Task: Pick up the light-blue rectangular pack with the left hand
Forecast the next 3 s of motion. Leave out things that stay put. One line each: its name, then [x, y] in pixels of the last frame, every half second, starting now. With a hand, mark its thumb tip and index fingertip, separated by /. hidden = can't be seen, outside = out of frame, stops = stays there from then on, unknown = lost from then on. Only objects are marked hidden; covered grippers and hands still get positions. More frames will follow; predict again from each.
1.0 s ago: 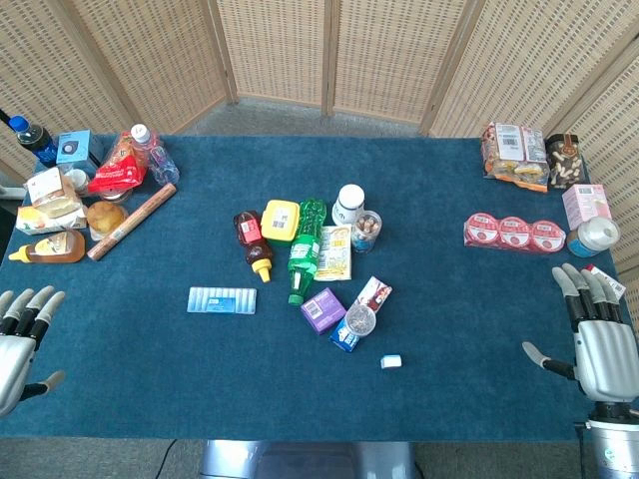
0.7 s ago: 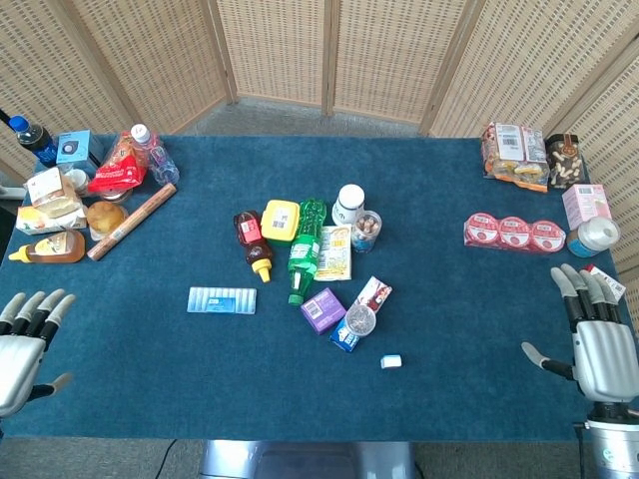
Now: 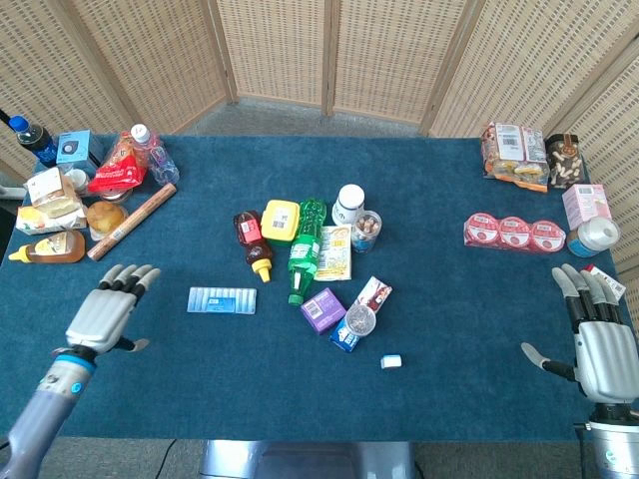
light-blue rectangular pack: [222, 300] [222, 300] [222, 300] [222, 304] [223, 297] [222, 278] [222, 250]
left robot hand: [147, 342]/[159, 270] [188, 334]/[203, 267] [216, 326]/[232, 263] [222, 322]/[232, 280] [223, 315]/[230, 277] [222, 297]/[229, 256] [221, 272]/[228, 227]

